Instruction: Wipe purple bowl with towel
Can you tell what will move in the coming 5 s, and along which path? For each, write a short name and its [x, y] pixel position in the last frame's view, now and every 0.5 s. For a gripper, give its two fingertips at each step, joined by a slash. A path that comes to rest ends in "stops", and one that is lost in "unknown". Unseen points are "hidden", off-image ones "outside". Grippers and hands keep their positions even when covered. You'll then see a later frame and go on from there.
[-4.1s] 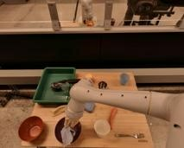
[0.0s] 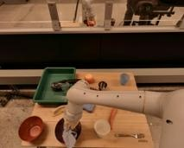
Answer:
light blue towel: [70, 137] [70, 137] [70, 137] [70, 139] [70, 140] [74, 139] [75, 137] [71, 134] [69, 137] [66, 141] [70, 138]
robot's right gripper: [70, 128]/[68, 128] [69, 128]/[68, 128] [70, 128]/[68, 128] [69, 129]/[68, 129] [69, 131]/[68, 131] [76, 132]/[74, 132] [76, 127]/[75, 127] [70, 125]/[69, 125] [63, 130]/[62, 130] [65, 132]/[64, 132] [76, 133]/[75, 133]

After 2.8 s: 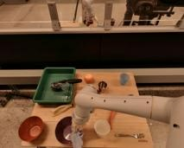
light blue towel: [77, 138] [73, 136] [70, 136] [67, 139] [68, 139] [71, 137] [74, 135] [68, 134] [62, 141] [69, 142] [74, 138]
robot's right gripper: [77, 129]/[76, 129] [72, 125]/[71, 125] [66, 127]/[65, 127] [64, 131]/[63, 132] [74, 133]/[73, 133] [78, 130]/[77, 130] [74, 124]/[73, 124] [67, 124]/[65, 124] [61, 132]/[60, 133] [69, 133]/[67, 134] [76, 131]/[75, 131]

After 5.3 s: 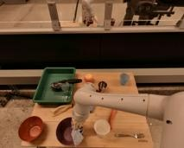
light blue towel: [77, 136] [74, 133] [66, 133] [68, 139] [73, 140] [77, 137] [76, 133] [70, 132] [66, 134] [69, 137] [74, 136]
purple bowl: [69, 131] [72, 130] [72, 129] [71, 130] stops
robot's right gripper: [78, 126]/[76, 126] [73, 123]/[72, 123] [65, 125]/[64, 125] [66, 132]/[65, 132] [74, 132]/[72, 133] [78, 126]/[76, 126] [76, 123]/[75, 123] [67, 123]/[66, 123] [64, 126]/[63, 126] [68, 132]/[66, 133] [74, 129]/[73, 130]

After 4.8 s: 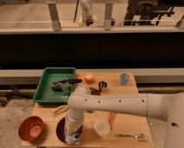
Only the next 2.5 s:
light blue towel: [73, 138] [75, 134] [73, 131] [68, 130] stops
robot's right gripper: [72, 131]/[71, 132] [76, 126]/[74, 126] [74, 122]/[73, 122] [67, 122]/[66, 123] stops

